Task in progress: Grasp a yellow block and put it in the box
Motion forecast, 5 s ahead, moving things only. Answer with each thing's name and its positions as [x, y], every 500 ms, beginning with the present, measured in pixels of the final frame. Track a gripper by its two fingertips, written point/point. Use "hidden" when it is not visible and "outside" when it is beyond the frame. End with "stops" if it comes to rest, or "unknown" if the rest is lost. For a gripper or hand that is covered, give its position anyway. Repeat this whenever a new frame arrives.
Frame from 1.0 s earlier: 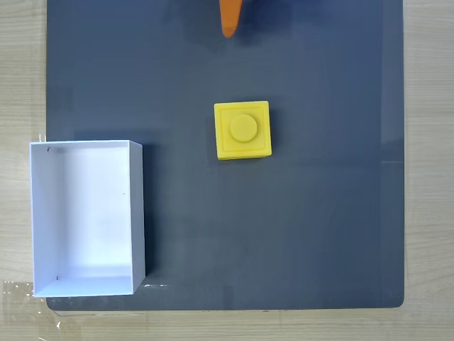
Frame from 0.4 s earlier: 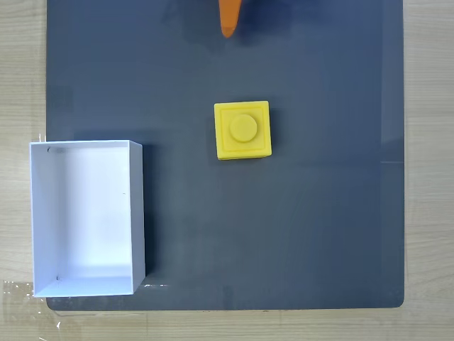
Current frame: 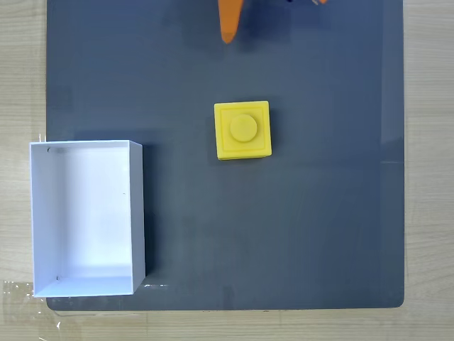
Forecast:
yellow block: [243, 131] [243, 131] [243, 131] [243, 131] [243, 130] [192, 160] [130, 198] [67, 235] [63, 237] [70, 233] [83, 250]
gripper: [238, 41]/[237, 40] [255, 58]/[254, 55] [256, 71]/outside [252, 95]/[230, 13] [251, 106]/[233, 42] [251, 112]/[241, 72] [257, 148]/[243, 103] [95, 227]/[109, 183] [72, 231]/[89, 192] [89, 223]/[101, 185] [88, 221]/[108, 157]

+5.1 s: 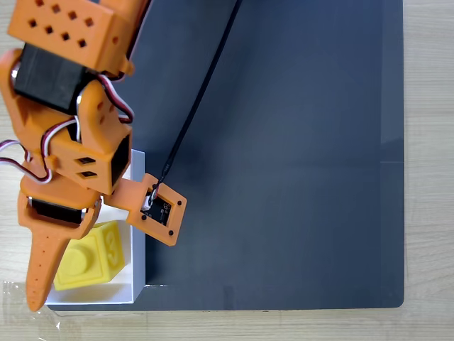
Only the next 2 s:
gripper: [88, 221]/[108, 157] [128, 191]/[133, 177] [243, 61]/[243, 60] [262, 36]/[262, 36] [262, 34]/[262, 34]

